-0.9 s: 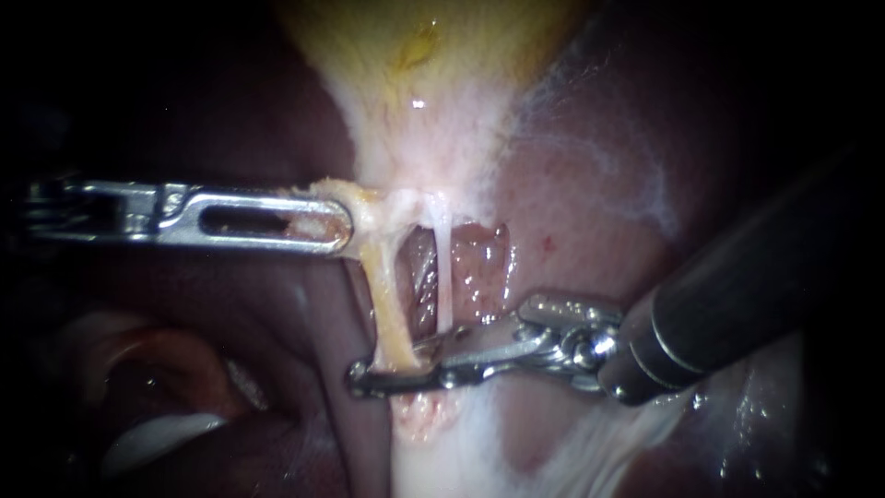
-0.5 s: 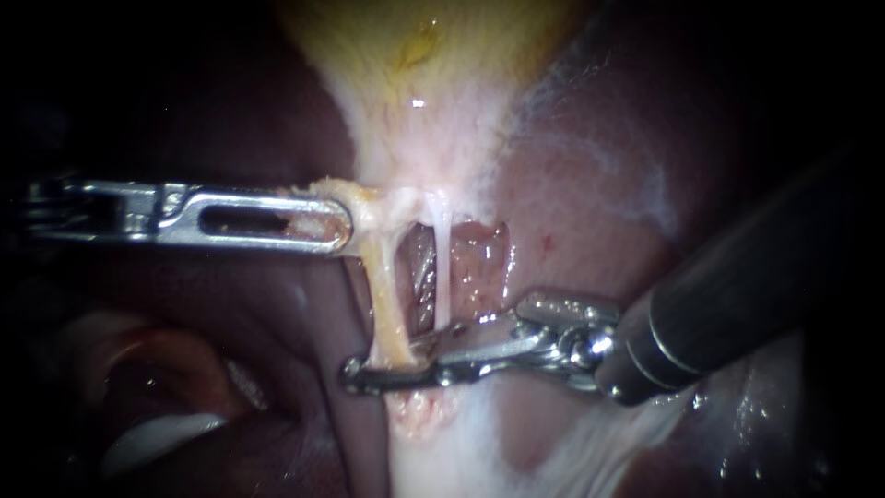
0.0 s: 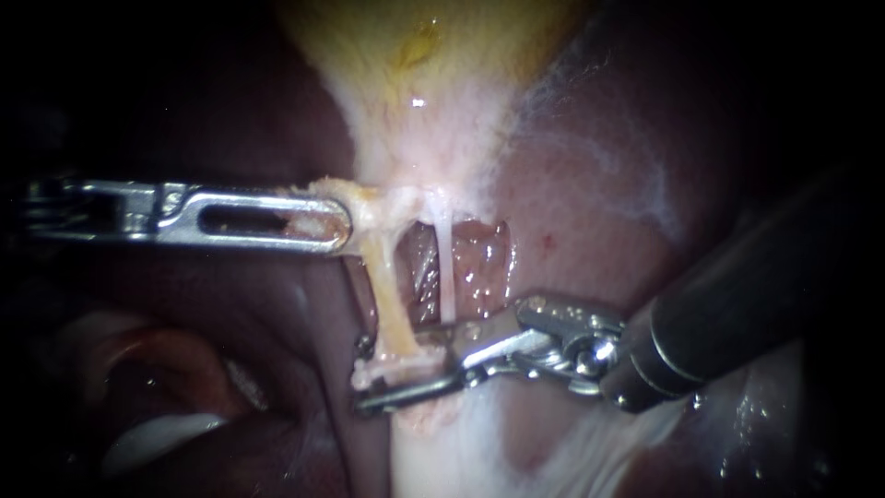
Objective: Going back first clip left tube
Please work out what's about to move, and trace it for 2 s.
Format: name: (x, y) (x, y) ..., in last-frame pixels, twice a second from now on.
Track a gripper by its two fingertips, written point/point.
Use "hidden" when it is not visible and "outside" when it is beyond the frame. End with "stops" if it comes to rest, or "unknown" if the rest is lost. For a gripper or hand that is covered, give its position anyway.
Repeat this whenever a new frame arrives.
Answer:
yellowish tube (cystic duct): (386, 293) (386, 295) (384, 295) (398, 297) (412, 300)
left gripper: (353, 227)/(347, 217) (353, 228)/(347, 219) (351, 227)/(346, 217) (373, 232)/(367, 221) (396, 237)/(389, 225)
right gripper: (361, 343)/(357, 405) (413, 310)/(408, 380) (506, 257)/(507, 339) (523, 252)/(525, 336) (539, 246)/(543, 333)

